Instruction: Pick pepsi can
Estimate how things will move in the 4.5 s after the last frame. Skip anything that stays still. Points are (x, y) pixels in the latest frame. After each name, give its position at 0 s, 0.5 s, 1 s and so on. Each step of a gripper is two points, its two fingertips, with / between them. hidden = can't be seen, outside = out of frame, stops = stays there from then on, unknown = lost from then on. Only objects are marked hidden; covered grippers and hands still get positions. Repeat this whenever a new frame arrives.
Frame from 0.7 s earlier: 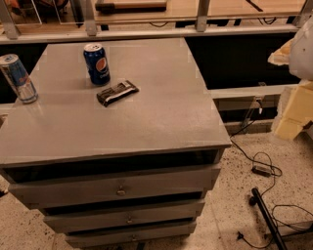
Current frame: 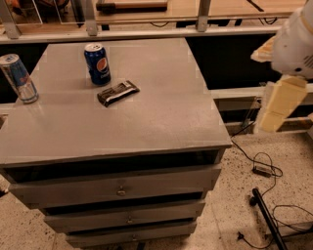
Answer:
robot gripper with yellow fingers: (263, 132)/(252, 57) (205, 110)/(191, 43) (143, 89)/(127, 33) (142, 89)/(129, 32) (135, 83)/(130, 28) (122, 77)/(126, 27) (107, 78)/(114, 36) (95, 78)/(103, 43) (89, 75)/(98, 46) (85, 72)/(95, 48)

